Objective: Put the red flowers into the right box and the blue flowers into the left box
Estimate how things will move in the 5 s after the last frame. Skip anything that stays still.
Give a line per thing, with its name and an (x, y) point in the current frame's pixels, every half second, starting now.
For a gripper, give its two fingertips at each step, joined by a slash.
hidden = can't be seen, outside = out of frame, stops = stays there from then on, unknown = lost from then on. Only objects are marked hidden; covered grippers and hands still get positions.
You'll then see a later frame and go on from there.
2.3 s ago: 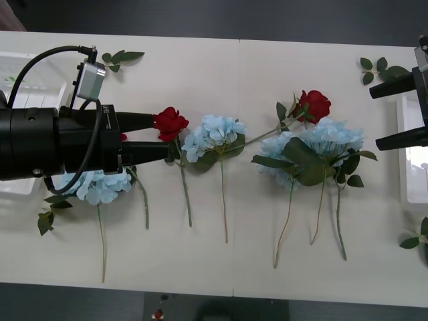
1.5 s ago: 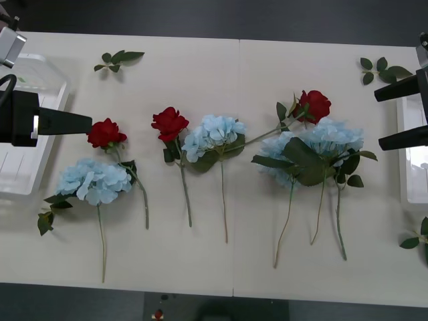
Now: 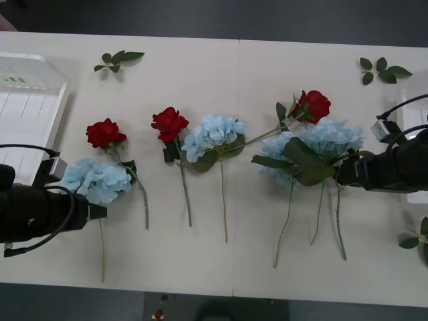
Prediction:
blue hydrangea: (96, 194) (96, 194) (96, 194) (97, 194) (98, 194) (104, 193) (67, 149) (19, 94) hidden (7, 106) (8, 106)
blue hydrangea: (290, 174) (290, 174) (290, 174) (290, 174) (290, 175) (290, 175) (294, 174) (298, 173) stops
blue hydrangea: (325, 156) (325, 156) (325, 156) (324, 155) (324, 155) (322, 152) (327, 152) (333, 153) stops
robot's left gripper: (102, 213)/(66, 219) (116, 210)/(82, 216) (118, 209)/(83, 210) (120, 213)/(85, 214) (122, 212)/(92, 213) (110, 217)/(106, 217) (92, 204)/(92, 204) (10, 130)/(10, 130) outside outside outside
robot's right gripper: (344, 180)/(381, 183) (330, 188)/(365, 191) (327, 191)/(360, 194) (328, 192)/(362, 195) (332, 192)/(353, 194) (342, 185)/(342, 185) (375, 151)/(376, 151) outside outside outside outside

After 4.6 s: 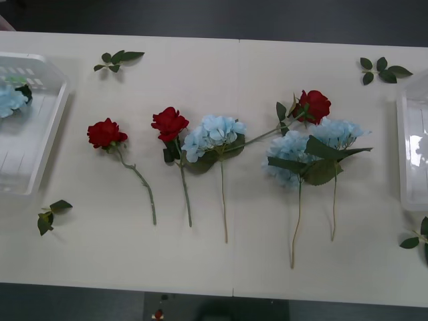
red rose: (120, 155) (120, 155) (120, 155) (120, 155) (120, 155) (120, 155) (120, 155) (121, 155) (123, 154) (124, 153) (113, 127)
blue hydrangea: (334, 153) (334, 153) (334, 153) (334, 153) (334, 153) (333, 153) (333, 154) (334, 151) (335, 144) (338, 134) (369, 114)
robot's left gripper: outside outside (18, 85)/outside (80, 127)/(47, 147) (117, 142)/(86, 164) (126, 140)/(93, 155) (138, 150)/(106, 164) (138, 150)/(106, 161) (131, 155)/(119, 160) (124, 157)/(124, 157) (110, 126)/(110, 127)
robot's right gripper: outside outside outside (374, 150)/(402, 146) (347, 174)/(375, 167) (327, 185)/(355, 177) (317, 185)/(344, 176) (326, 191)/(342, 186) (334, 186)/(334, 186) (345, 170)/(345, 170) (375, 150)/(375, 150)

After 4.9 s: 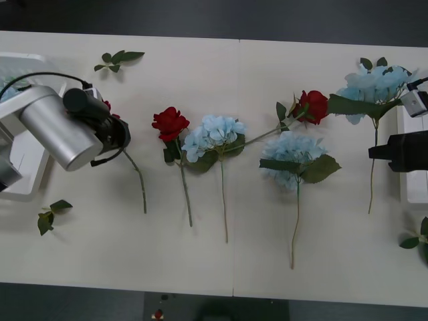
red rose: (112, 137) (115, 87) (123, 78) (226, 57) (278, 48) (309, 43) (309, 43) (332, 42) (389, 39) (424, 37) hidden
blue hydrangea: (373, 108) (350, 140) stops
robot's left gripper: (113, 138)/(113, 138) (116, 92)/(115, 92) (123, 86)/(123, 86) (225, 64)/(225, 64) (308, 44)/(308, 44) (311, 41)/(310, 41) (311, 40)/(310, 41) (335, 35)/(290, 45) (334, 36)/(283, 48) (220, 100)/(180, 105) (156, 141)/(118, 137)
robot's right gripper: (373, 151)/(373, 151) (375, 154)/(390, 151) (353, 140)/(369, 135) (351, 114)/(352, 119) (319, 101)/(317, 108) (305, 107)/(305, 110) (306, 108)/(306, 108) (312, 102)/(312, 102) (373, 95)/(373, 95) outside outside

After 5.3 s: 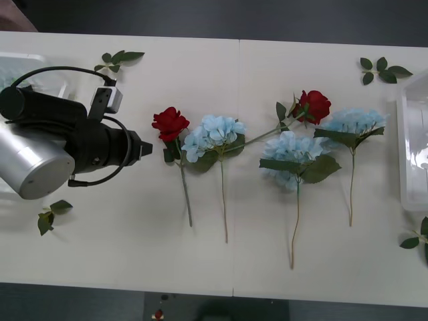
red rose: (175, 147) (175, 147) (175, 147) (175, 147) (175, 147) (173, 147) (167, 139) (178, 101) (188, 63) (212, 32) (287, 33)
robot's left gripper: (148, 148)/(110, 144) (172, 157)/(138, 152) (183, 148)/(150, 143) (190, 152)/(157, 146) (193, 159)/(161, 150) (184, 158)/(167, 153) (173, 157)/(173, 157) (173, 148)/(173, 148) (173, 97)/(173, 97) (222, 18)/(221, 18) outside
robot's right gripper: outside outside (399, 119)/outside (349, 148)/(381, 151) (337, 167)/(370, 166) (333, 171)/(365, 169) (345, 170)/(354, 169) (339, 168)/(354, 167) (343, 160)/(371, 157) (356, 140)/(367, 132) (359, 101)/(353, 105)

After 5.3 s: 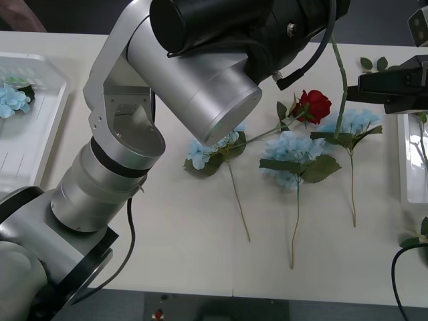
red rose: (332, 33) (338, 32) (336, 31) (338, 30) (388, 27) hidden hidden hidden hidden hidden hidden
robot's left gripper: outside outside outside outside/(310, 5) outside/(301, 12) (285, 13)/(239, 48) (217, 110)/(177, 112) (188, 114)/(153, 104) (188, 122)/(155, 109) (201, 146)/(170, 132) (219, 169)/(185, 160)
robot's right gripper: (360, 80)/(346, 90) (336, 74)/(328, 82) (325, 79)/(324, 80) (327, 77)/(327, 77) (382, 79)/(382, 80) outside outside outside outside (373, 152)/(404, 150) (345, 165)/(375, 160)

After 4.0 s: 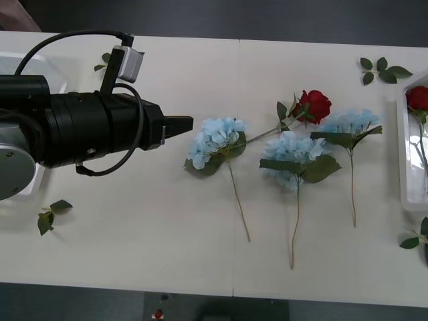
blue hydrangea: (219, 156) (219, 156) (219, 156) (219, 156) (219, 156) (219, 156) (219, 156) (218, 155) (173, 124) (118, 86) (72, 78)
blue hydrangea: (349, 142) (350, 143) (351, 143) (351, 144) (351, 141) (352, 128) (354, 88) (343, 53) (321, 38) (297, 28) (272, 22)
robot's left gripper: (188, 122)/(155, 109) (201, 146)/(170, 132) (219, 169)/(185, 160) (239, 172)/(202, 168) (249, 174)/(213, 174) (248, 171)/(212, 168) (241, 178)/(208, 170) (234, 179)/(216, 174) (223, 170)/(223, 170) (158, 116)/(158, 116) (3, 87)/(3, 87)
robot's right gripper: outside (373, 152)/(404, 150) (345, 165)/(375, 160) (337, 175)/(364, 169) (350, 171)/(353, 171) (357, 161)/(357, 161) (352, 127)/(352, 127) (332, 101)/(332, 101) (315, 75)/(315, 75) (293, 53)/(293, 54) (253, 19)/(253, 19)

